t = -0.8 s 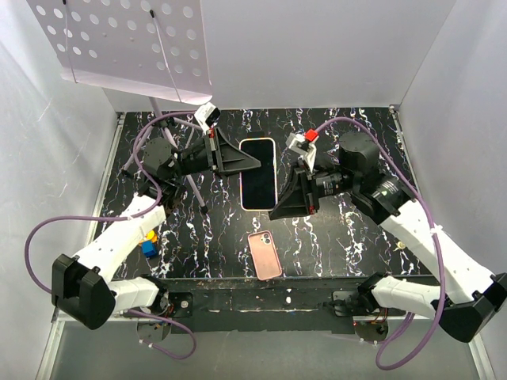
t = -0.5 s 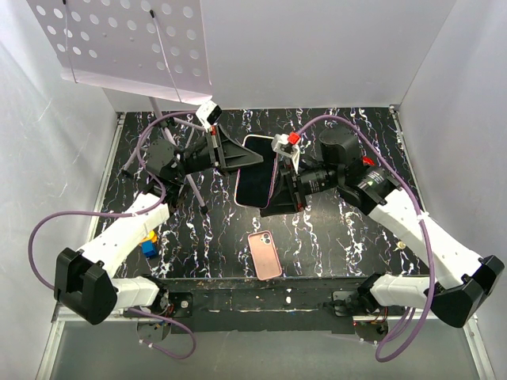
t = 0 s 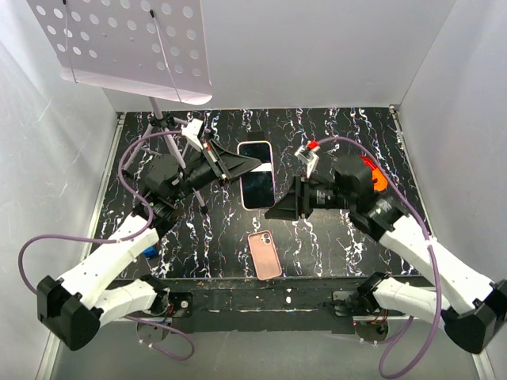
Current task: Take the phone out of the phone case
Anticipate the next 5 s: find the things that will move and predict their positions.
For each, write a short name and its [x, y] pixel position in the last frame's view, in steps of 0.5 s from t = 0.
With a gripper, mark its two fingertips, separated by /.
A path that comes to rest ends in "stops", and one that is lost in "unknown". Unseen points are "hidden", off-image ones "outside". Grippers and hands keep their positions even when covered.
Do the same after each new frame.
black-screened phone with purple edge: [257, 175] [260, 155] [259, 150] [261, 150] [261, 149] [256, 157] [259, 165] stops
cream phone case: [257, 175] [260, 155] [259, 150] [261, 150] [261, 149] [256, 157] [259, 165] stops
robot's left gripper: [260, 162]/[261, 161] [258, 142]/[257, 141] [257, 136]/[256, 135] [259, 137]/[257, 136] [259, 137]/[258, 136] [256, 146]/[254, 144] [261, 152]/[260, 150] stops
robot's right gripper: [265, 213]/[269, 211] [262, 206]/[263, 198] [258, 189]/[261, 181] [258, 186]/[260, 179] [257, 181]/[259, 178] [249, 189]/[250, 184] [267, 198]/[270, 196] [283, 204]/[284, 202] [278, 190]/[279, 190] [274, 186]/[276, 187] [263, 182]/[264, 183]

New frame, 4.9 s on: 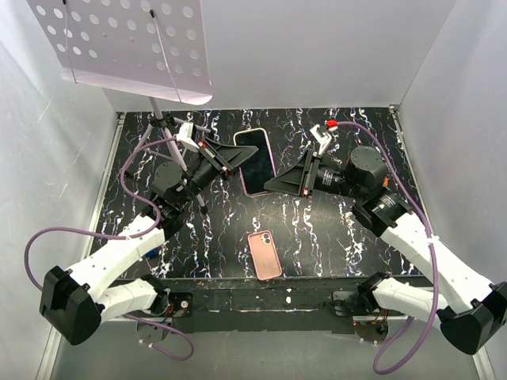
black-screened phone with purple edge: [256, 162] [262, 159] [266, 157] [267, 158] [268, 159] [275, 172] [289, 170] [295, 175] [289, 164] [287, 154] [281, 148]
cream phone case: [256, 162] [262, 159] [266, 157] [267, 158] [268, 159] [257, 175] [280, 232] [296, 249] stops
robot's left gripper: [258, 149]/[258, 148] [257, 171]/[260, 165] [250, 181]/[253, 181] [250, 182]/[253, 182] [256, 180]/[260, 180] [254, 185]/[256, 184] [272, 241]/[274, 241] [293, 260]/[294, 259] [283, 270]/[298, 257] [271, 230]/[286, 225] [235, 201]/[257, 211]
robot's right gripper: [265, 183]/[266, 184] [265, 184]/[265, 184] [273, 180]/[273, 180] [273, 180]/[273, 180] [273, 180]/[273, 180] [279, 196]/[279, 196] [294, 193]/[294, 193] [299, 198]/[299, 198] [292, 181]/[292, 181] [291, 155]/[291, 155] [285, 157]/[285, 157]

